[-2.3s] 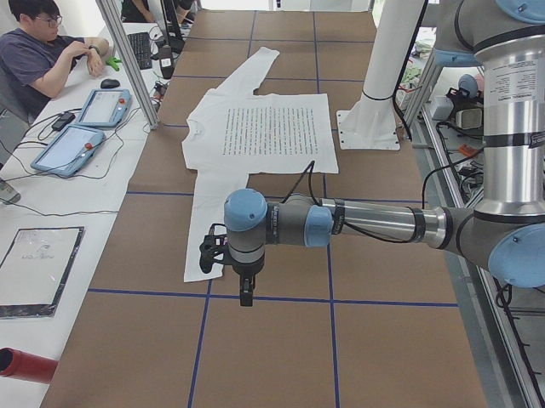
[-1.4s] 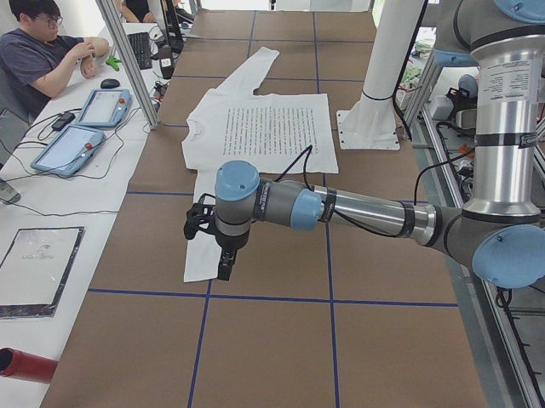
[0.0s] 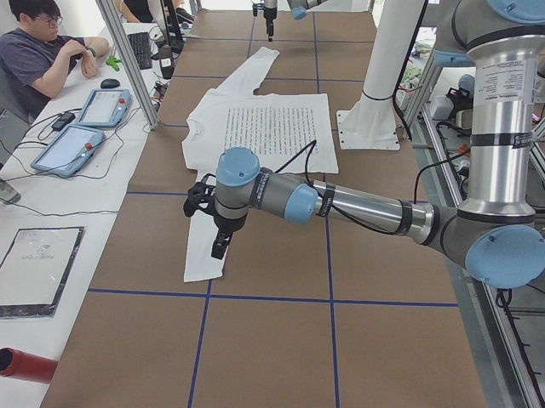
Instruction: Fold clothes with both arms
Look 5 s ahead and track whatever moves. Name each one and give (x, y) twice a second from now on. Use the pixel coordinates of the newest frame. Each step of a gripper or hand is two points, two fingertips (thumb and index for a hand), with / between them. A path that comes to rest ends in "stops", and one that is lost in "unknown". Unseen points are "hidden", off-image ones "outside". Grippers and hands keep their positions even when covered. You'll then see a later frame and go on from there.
hand on the left: (83, 48)/(87, 49) (83, 48)/(87, 49) (84, 48)/(88, 48) (85, 47)/(89, 47) (86, 47)/(90, 47) (86, 47)/(90, 47) (87, 47)/(91, 47) (88, 47)/(93, 47) (96, 51)/(101, 52) (105, 57)/(110, 59) (113, 63)/(120, 65)
hand on the right: (86, 72)/(91, 76) (86, 72)/(91, 76) (86, 72)/(91, 76) (86, 72)/(91, 75) (86, 71)/(91, 75) (86, 71)/(91, 75) (86, 72)/(92, 75) (86, 72)/(92, 76) (75, 63)/(78, 65) (61, 51)/(61, 51) (48, 40)/(44, 38)
robot's right gripper: (270, 44)/(268, 36) (265, 50)/(264, 43) (266, 51)/(265, 43) (267, 52)/(265, 45) (266, 52)/(265, 49) (265, 48)/(265, 48) (260, 44)/(260, 44) (246, 52)/(246, 52) (237, 65)/(237, 65) (243, 99)/(243, 99) (248, 122)/(248, 122)

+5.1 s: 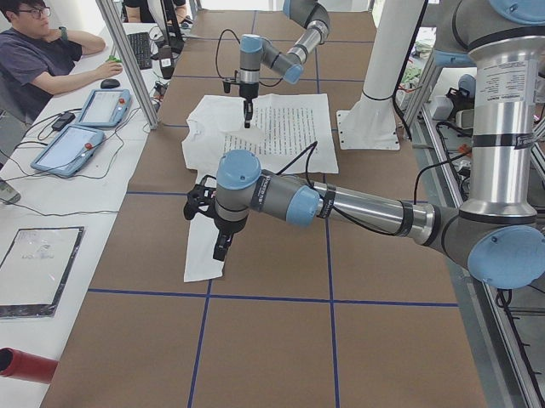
robot's left gripper: (221, 256)/(231, 228) (221, 256)/(231, 228) (220, 258)/(231, 230) (219, 258)/(228, 230) (209, 270)/(217, 241) (208, 278)/(213, 251) (190, 277)/(195, 253) (193, 284)/(198, 260) (198, 284)/(203, 261) (200, 285)/(204, 264) (201, 287)/(205, 267)
robot's right gripper: (248, 127)/(247, 126) (246, 145)/(246, 144) (247, 152)/(246, 151) (247, 154)/(244, 146) (247, 133)/(249, 123) (247, 88)/(249, 77) (247, 57)/(248, 48) stops

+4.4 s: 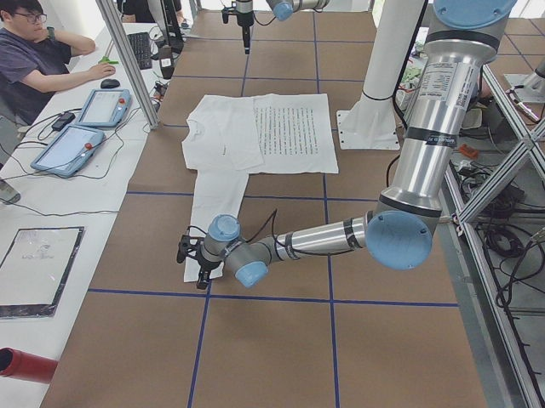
white long-sleeved printed shirt: (249, 150) (249, 150) (249, 150) (249, 150) (249, 150) (249, 151) (249, 152) (250, 148) (252, 145) (254, 141) (256, 137)
robot's left gripper: (200, 284)/(204, 264) (201, 287)/(205, 267) (201, 287)/(205, 267) (202, 287)/(205, 268) (202, 286)/(205, 270) (203, 284)/(205, 273) (202, 273)/(202, 270) (207, 253)/(207, 252) (198, 209)/(199, 208) (208, 134)/(208, 133) (225, 70)/(225, 70)
robot's right gripper: (248, 54)/(248, 44) (248, 54)/(248, 44) (249, 53)/(248, 44) (249, 53)/(248, 44) (249, 52)/(248, 43) (249, 52)/(249, 42) (249, 51)/(249, 42) (252, 50)/(252, 41) (256, 50)/(256, 40) (258, 50)/(258, 40) (263, 51)/(261, 41)

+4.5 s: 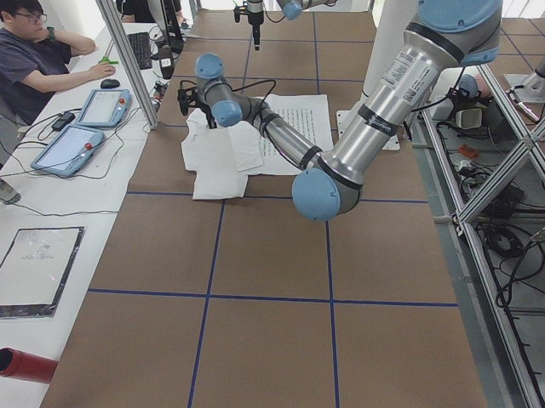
robot's left gripper: (210, 127)/(210, 126) (226, 66)/(226, 65) (241, 60)/(241, 60) (247, 74)/(247, 74) (261, 86)/(261, 86) (273, 92)/(271, 84) (271, 102)/(269, 84) (263, 109)/(262, 91) (263, 125)/(263, 107) (268, 133)/(268, 114) (271, 131)/(271, 112)
robot's right gripper: (258, 50)/(258, 40) (264, 51)/(262, 41) (265, 50)/(263, 41) (265, 50)/(263, 41) (265, 50)/(263, 41) (264, 51)/(263, 41) (265, 51)/(263, 42) (271, 64)/(270, 55) (292, 78)/(292, 69) (312, 91)/(311, 81) (323, 97)/(322, 87)

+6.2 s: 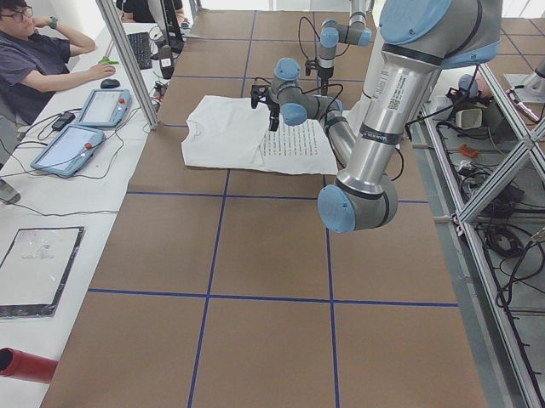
hand on the right: (35, 25)/(31, 21) (48, 13)/(44, 9) (55, 6)/(50, 3) (50, 10)/(46, 7) (46, 15)/(41, 11) (45, 15)/(40, 11) (44, 15)/(39, 11) (42, 16)/(37, 12) (41, 15)/(36, 11) (42, 11)/(37, 7) (43, 6)/(38, 3)
robot's left gripper: (271, 130)/(271, 111) (270, 129)/(271, 110) (270, 127)/(271, 109) (270, 127)/(271, 108) (277, 137)/(276, 118) (305, 157)/(302, 141) (324, 172)/(319, 157) (337, 172)/(332, 157) (338, 169)/(333, 155) (333, 172)/(330, 157) (332, 177)/(330, 162)

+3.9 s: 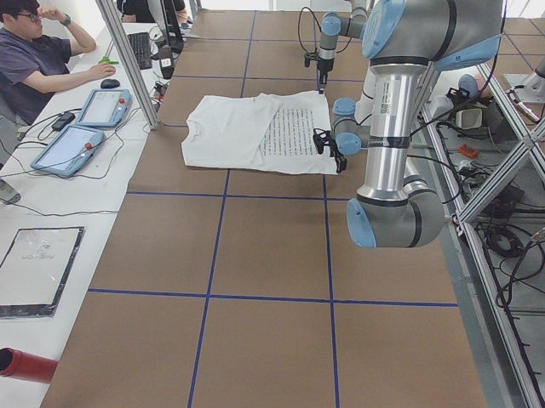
hand on the right: (41, 16)/(36, 12) (42, 12)/(37, 8) (43, 8)/(38, 4) (43, 4)/(38, 1) (43, 5)/(38, 1) (43, 5)/(38, 2) (43, 7)/(38, 3) stops
robot's left gripper: (339, 169)/(334, 155) (334, 170)/(330, 156) (332, 177)/(330, 161) (332, 176)/(330, 161) (331, 176)/(329, 162) (331, 178)/(329, 165) (331, 176)/(329, 165) (331, 176)/(330, 166) (331, 173)/(331, 166) (331, 169)/(331, 167) (332, 161)/(332, 160)

